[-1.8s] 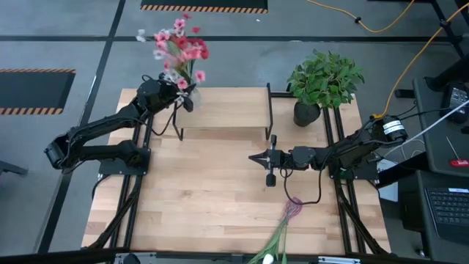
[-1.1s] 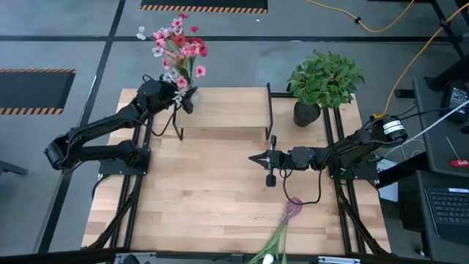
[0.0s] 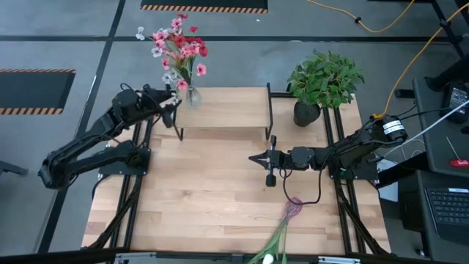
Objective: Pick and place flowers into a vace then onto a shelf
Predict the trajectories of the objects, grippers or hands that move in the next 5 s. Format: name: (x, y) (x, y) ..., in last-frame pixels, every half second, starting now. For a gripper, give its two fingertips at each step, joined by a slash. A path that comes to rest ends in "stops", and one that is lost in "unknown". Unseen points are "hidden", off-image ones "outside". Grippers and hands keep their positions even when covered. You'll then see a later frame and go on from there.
robot's left gripper: (177, 94)/(182, 101) (184, 128)/(184, 130) (192, 146)/(192, 147) (217, 162)/(217, 162) (234, 183)/(234, 183) (240, 189)/(240, 189) stops
robot's right gripper: (249, 158)/(249, 157) (249, 160)/(249, 159) (249, 165)/(249, 164) (267, 172)/(267, 172) (285, 184)/(285, 184) (290, 196)/(290, 196) (290, 202)/(290, 201) (292, 215)/(287, 208) (293, 224)/(287, 215) stops

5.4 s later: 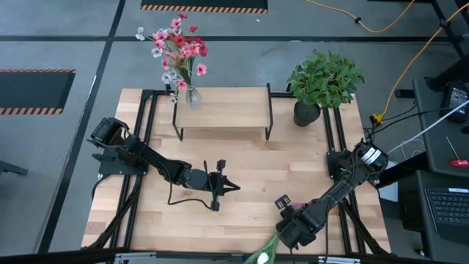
bunch of red, orange and white tulips: (270, 245) (269, 242) (269, 242) (268, 243) (265, 242) (259, 238) (254, 231) (246, 221) (234, 208) (221, 195) (221, 195)
single green flower stem: (276, 244) (273, 242) (273, 242) (273, 243) (270, 242) (264, 239) (258, 235) (254, 233) (250, 232) (246, 231) (246, 231)
robot's right gripper: (288, 222)/(285, 217) (288, 216)/(286, 212) (292, 214)/(289, 209) (288, 220)/(285, 216) (284, 222)/(281, 217) (277, 213)/(275, 208) (268, 205)/(265, 200) (258, 199)/(256, 194) (251, 184)/(249, 180) stops

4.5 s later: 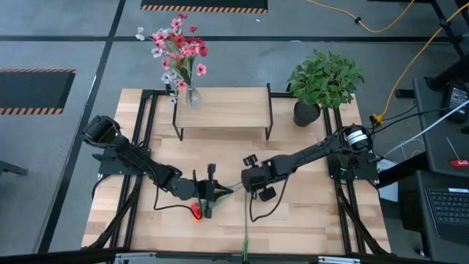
bunch of red, orange and white tulips: (221, 195) (221, 195) (221, 195) (221, 195) (221, 195) (221, 195) (220, 196) (220, 194) (218, 191) (217, 187) (215, 184)
robot's left gripper: (233, 191)/(233, 191) (233, 186)/(233, 186) (232, 197)/(232, 197) (232, 206)/(232, 206) (226, 202)/(226, 202) (224, 204)/(224, 204) (224, 204)/(224, 204) (221, 201)/(221, 201) (216, 196)/(216, 196) (219, 190)/(219, 190) (221, 186)/(221, 186)
robot's right gripper: (251, 181)/(249, 177) (251, 181)/(249, 176) (251, 180)/(249, 176) (248, 179)/(246, 175) (247, 179)/(245, 175) (246, 181)/(244, 176) (245, 184)/(242, 180) (244, 185)/(242, 180) (245, 186)/(243, 182) (246, 190)/(244, 185) (246, 192)/(244, 187)

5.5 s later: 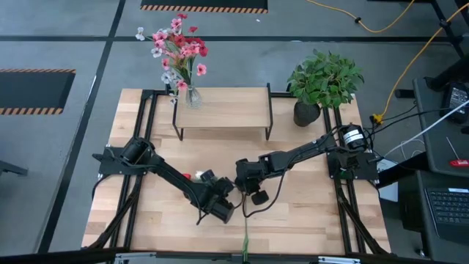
purple glass vase: hidden hidden hidden (252, 167) (254, 163) (253, 159) (250, 151) (248, 147) (251, 147) (261, 145) (264, 146)
bunch of red, orange and white tulips: (214, 182) (212, 177) (211, 175) (213, 161) (213, 158) (215, 152) (218, 136) (221, 130) (227, 133) (247, 128) (254, 128)
robot's left gripper: (225, 185)/(225, 185) (229, 182)/(229, 182) (237, 174)/(237, 174) (242, 169)/(242, 169) (244, 166)/(244, 166) (245, 162)/(245, 162) (248, 167)/(248, 167) (244, 174)/(244, 174) (241, 184)/(241, 184) (229, 176)/(229, 176) (232, 173)/(232, 173)
robot's right gripper: (242, 193)/(240, 188) (241, 191)/(239, 187) (239, 181)/(238, 176) (245, 171)/(243, 166) (245, 163)/(243, 158) (245, 157)/(244, 152) (245, 146)/(245, 141) (245, 147)/(245, 142) (245, 149)/(245, 144) (266, 144)/(266, 139) (264, 144)/(265, 139)

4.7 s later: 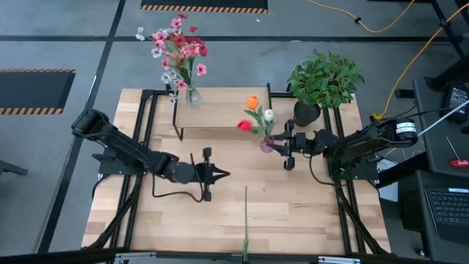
purple glass vase: (267, 145) (262, 147) (246, 150) (234, 150) (227, 151) (223, 151) (225, 151) stops
bunch of red, orange and white tulips: (259, 123) (251, 132) (228, 139) (216, 145) (214, 144) (211, 144) (209, 144) (207, 144) (205, 144) (205, 144) (209, 144)
robot's left gripper: (230, 174)/(230, 174) (233, 171)/(233, 171) (228, 178)/(228, 178) (217, 181)/(217, 181) (198, 170)/(198, 170) stops
robot's right gripper: (267, 144)/(267, 138) (262, 145)/(262, 140) (245, 148)/(245, 144) (232, 150)/(232, 145) (228, 147)/(228, 142) (220, 149)/(219, 144) (222, 148)/(222, 144) (225, 150)/(225, 145) (225, 151)/(225, 146) stops

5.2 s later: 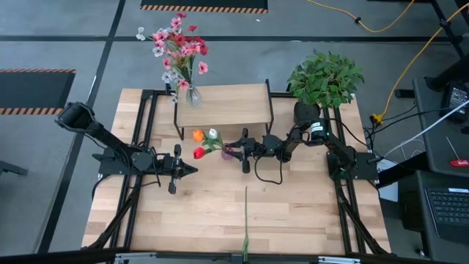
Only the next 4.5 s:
bunch of red, orange and white tulips: (212, 144) (216, 145) (224, 148) (227, 152) (224, 154) stops
robot's right gripper: (226, 154)/(226, 149) (226, 155)/(226, 150) (230, 157)/(229, 151) (230, 158)/(229, 151) (230, 161)/(230, 149) (230, 160)/(230, 148) (232, 157)/(231, 145) (248, 165)/(245, 153) (250, 179)/(250, 178) (251, 202)/(251, 201)

